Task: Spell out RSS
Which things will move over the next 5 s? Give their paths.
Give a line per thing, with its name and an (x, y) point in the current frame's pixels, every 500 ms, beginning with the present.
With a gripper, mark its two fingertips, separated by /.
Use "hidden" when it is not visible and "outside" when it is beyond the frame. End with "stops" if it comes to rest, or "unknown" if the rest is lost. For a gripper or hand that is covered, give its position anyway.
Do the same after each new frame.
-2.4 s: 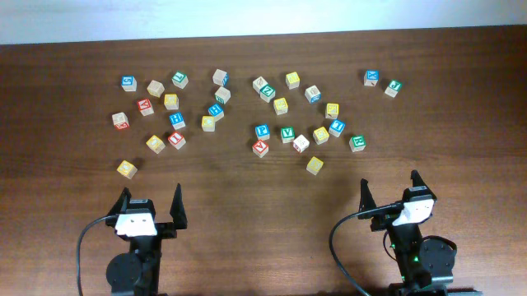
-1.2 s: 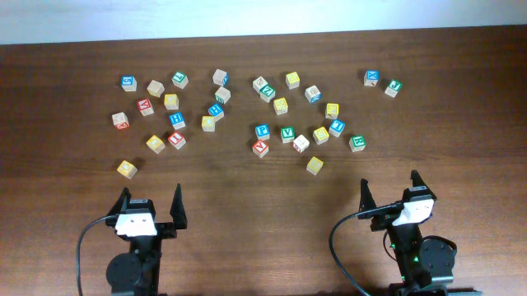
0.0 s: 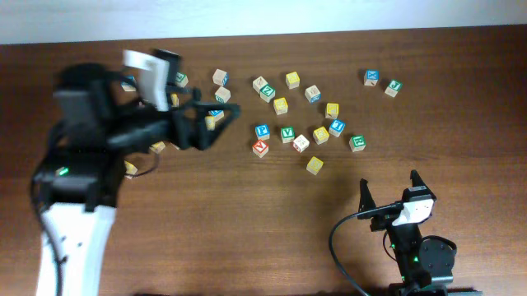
robot's left gripper: (202, 91)/(233, 108) (224, 134)/(263, 139) (219, 113)/(256, 116) (178, 112)/(215, 106) (246, 121)/(280, 129) (143, 133)/(181, 121) (190, 140)/(229, 134) (152, 149)/(188, 133) (137, 140)/(176, 124) stops
robot's right gripper: (363, 180)/(406, 174) (363, 180)/(405, 174) (363, 180)/(406, 174) (363, 180)/(405, 174) (363, 180)/(405, 174) (363, 180)/(405, 174) (363, 180)/(406, 174) (363, 180)/(405, 174) (355, 189)/(393, 165) (333, 104)/(362, 97) (341, 120)/(366, 144)

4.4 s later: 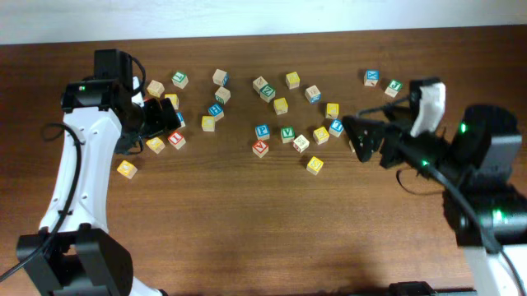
green R block: (357, 143) (358, 145) (359, 147) (360, 148) (359, 146) (358, 145) (296, 158) hidden hidden hidden hidden
robot's right gripper: (344, 120)/(378, 110) (331, 115)/(359, 137) (354, 131)/(368, 154) (354, 141)/(361, 152) (349, 138)/(372, 153) (351, 144)/(359, 149) (293, 160)/(299, 161) (239, 189)/(245, 188) (231, 191)/(251, 188) (257, 131)/(291, 133) (306, 158)/(330, 171)

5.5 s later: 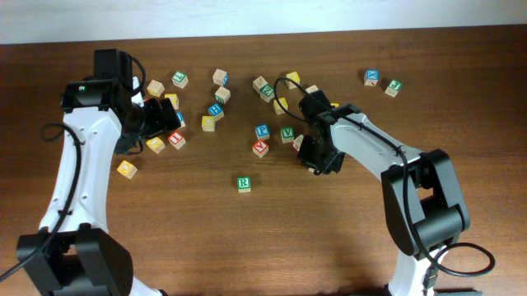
yellow S block: (315, 165) hidden hidden (264, 182) stops
robot's left gripper: (138, 141)/(176, 124) (138, 141)/(176, 124) (138, 141)/(176, 124) (138, 141)/(176, 124) (138, 141)/(176, 124) (138, 141)/(176, 124) (147, 140)/(184, 123) (225, 60)/(264, 70) (279, 97)/(298, 114) (280, 105)/(293, 117) (282, 105)/(292, 114)
robot's right gripper: (309, 166)/(317, 169) (263, 178)/(271, 177) (257, 186)/(267, 186) (254, 180)/(278, 178) (304, 105)/(339, 120) (372, 95)/(401, 120) (374, 103)/(404, 128) stops

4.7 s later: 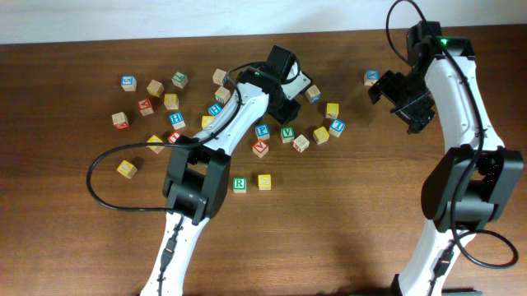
yellow S block: hidden hidden hidden hidden (244, 150) hidden hidden hidden (277, 180) stops
robot's left gripper: (281, 104)/(293, 114) (283, 110)/(290, 116) (285, 107)/(290, 112) (271, 66)/(277, 69) (185, 107)/(193, 108) (278, 160)/(284, 160) (271, 177)/(277, 176) (270, 180)/(282, 178) (271, 170)/(284, 169) (109, 120)/(151, 96) (149, 167)/(189, 153)

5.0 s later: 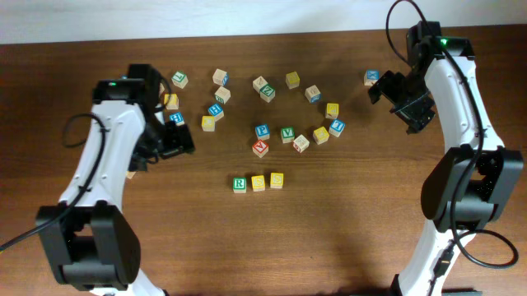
robot's left gripper: (149, 167)/(189, 153) (155, 164)/(198, 154) (189, 161)/(189, 161) (217, 180)/(217, 180) (231, 186)/(231, 186) (233, 184)/(233, 184) (230, 185)/(230, 185) (227, 167)/(227, 167) (242, 171)/(242, 171) (192, 129)/(192, 129) (147, 203)/(196, 199)
robot's right gripper: (374, 102)/(403, 128) (322, 128)/(356, 143) (318, 147)/(319, 147) (295, 177)/(295, 177) (275, 182)/(276, 182) (275, 185)/(275, 185) (275, 184)/(277, 184) (298, 176)/(302, 176) (300, 175)/(303, 176) (336, 160)/(340, 160) (333, 198)/(379, 194)

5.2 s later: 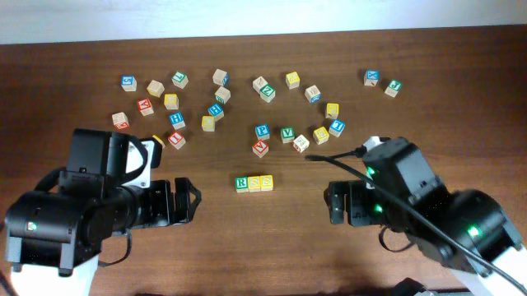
robot's left gripper: (148, 201)/(197, 197) (148, 201)/(197, 196) (149, 201)/(197, 196) (149, 201)/(197, 196) (149, 201)/(197, 196) (149, 201)/(197, 196) (149, 182)/(197, 186) (131, 192)/(178, 195) (124, 190)/(170, 186) (120, 192)/(165, 186) (120, 191)/(165, 186)
robot's right gripper: (326, 195)/(372, 191) (347, 159)/(386, 163) (362, 177)/(402, 171) (361, 181)/(403, 175) stops

